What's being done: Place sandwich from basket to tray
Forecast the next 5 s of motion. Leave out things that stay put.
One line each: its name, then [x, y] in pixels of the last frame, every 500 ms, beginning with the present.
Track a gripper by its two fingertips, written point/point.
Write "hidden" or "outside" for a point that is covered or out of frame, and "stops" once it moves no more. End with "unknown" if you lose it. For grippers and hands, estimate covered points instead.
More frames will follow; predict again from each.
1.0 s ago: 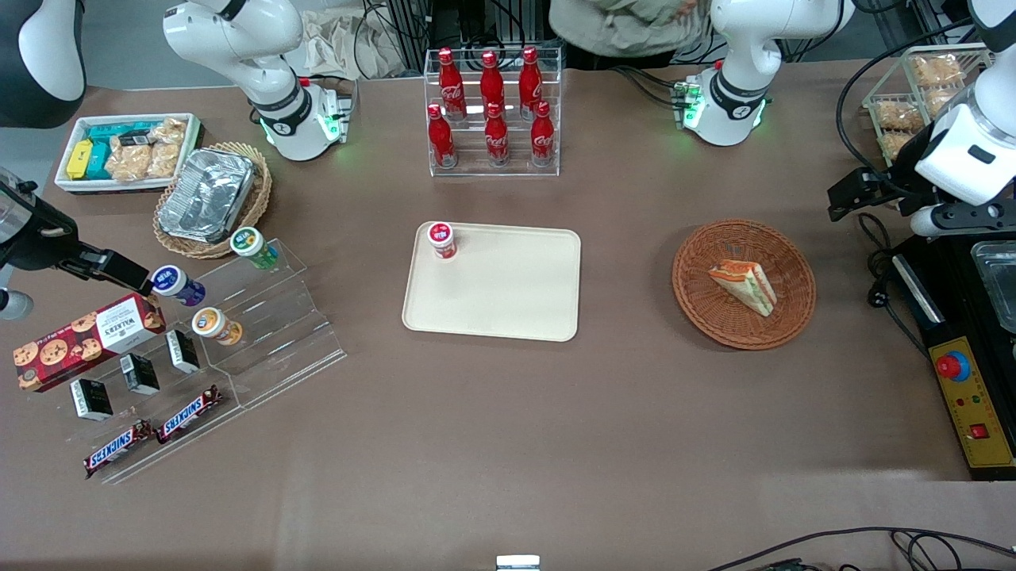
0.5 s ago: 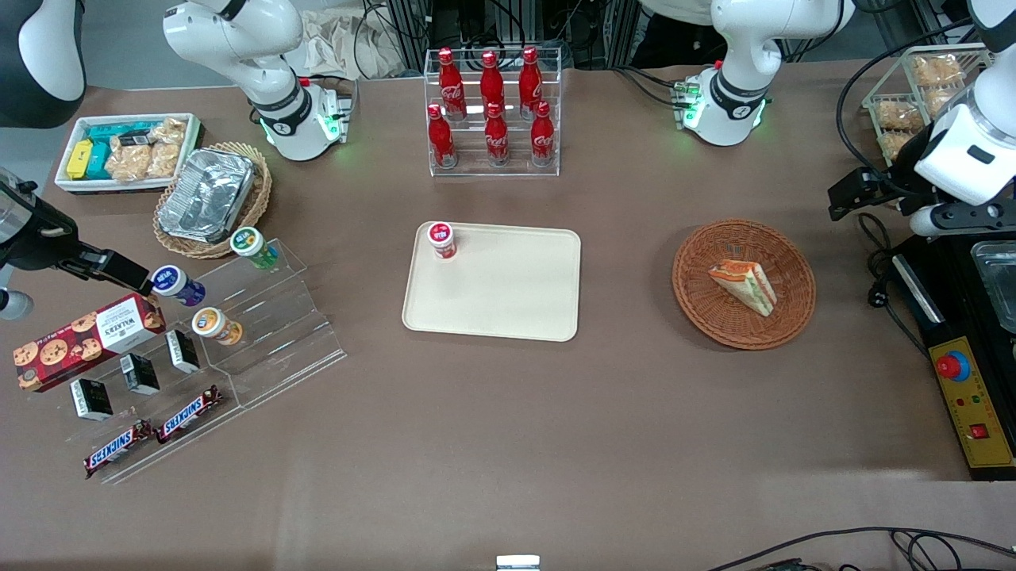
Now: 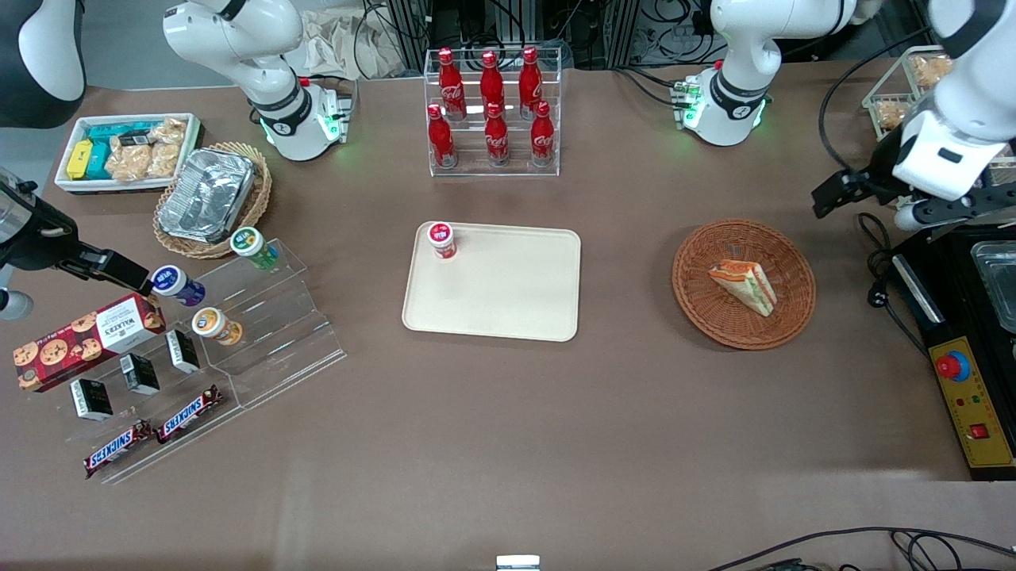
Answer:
wrapped triangular sandwich: [745, 285] [745, 285] [745, 285] [745, 285] [745, 283] [746, 281] [787, 242] [827, 210] [812, 210] [769, 218] [683, 237]
gripper: [819, 213]/[875, 201] [788, 248]/[830, 225] [760, 274]/[790, 245] [745, 294]/[769, 263] [738, 289]/[761, 260] [748, 280]/[757, 269] [791, 238]/[797, 232] [835, 199]/[842, 193] [833, 198]/[840, 194] [769, 192]/[778, 190] [671, 205]/[680, 204]

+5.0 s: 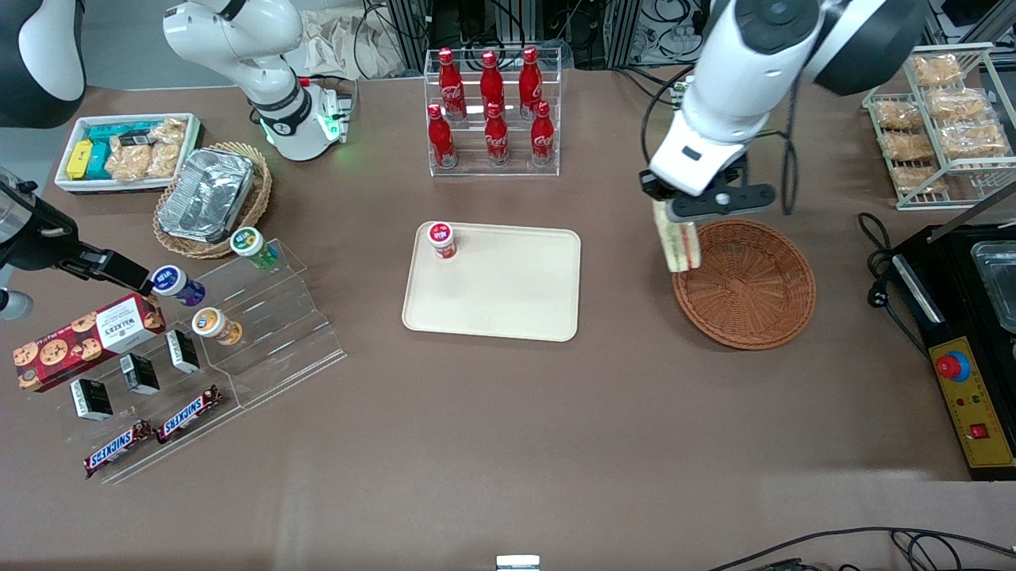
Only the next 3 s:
wrapped triangular sandwich: [678, 238] [590, 279] [548, 287] stops
gripper: [668, 206]/[677, 205] [583, 245]/[590, 246] [543, 256]/[550, 257] [543, 272]/[549, 273] [533, 270]/[560, 274] [569, 256]/[618, 260] [683, 244]/[740, 248]

